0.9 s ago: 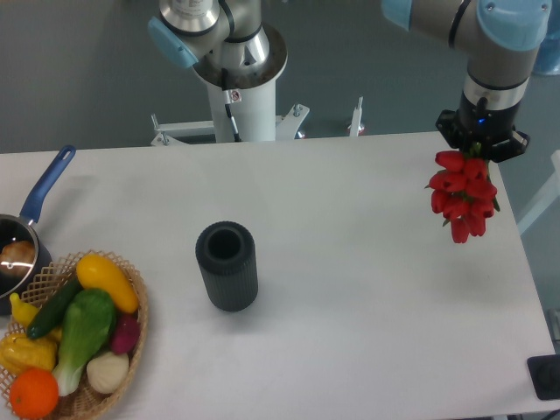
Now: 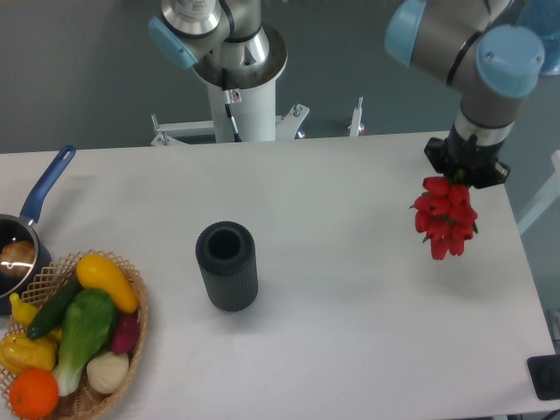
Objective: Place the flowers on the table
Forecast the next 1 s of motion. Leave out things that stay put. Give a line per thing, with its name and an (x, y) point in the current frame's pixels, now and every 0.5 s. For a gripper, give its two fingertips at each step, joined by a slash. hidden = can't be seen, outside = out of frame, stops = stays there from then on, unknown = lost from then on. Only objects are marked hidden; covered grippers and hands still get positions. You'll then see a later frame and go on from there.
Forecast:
red tulip bouquet: (445, 214) (433, 245) (403, 258)
black robot gripper: (452, 183)/(470, 186) (439, 214)/(462, 219) (413, 220)/(466, 234)

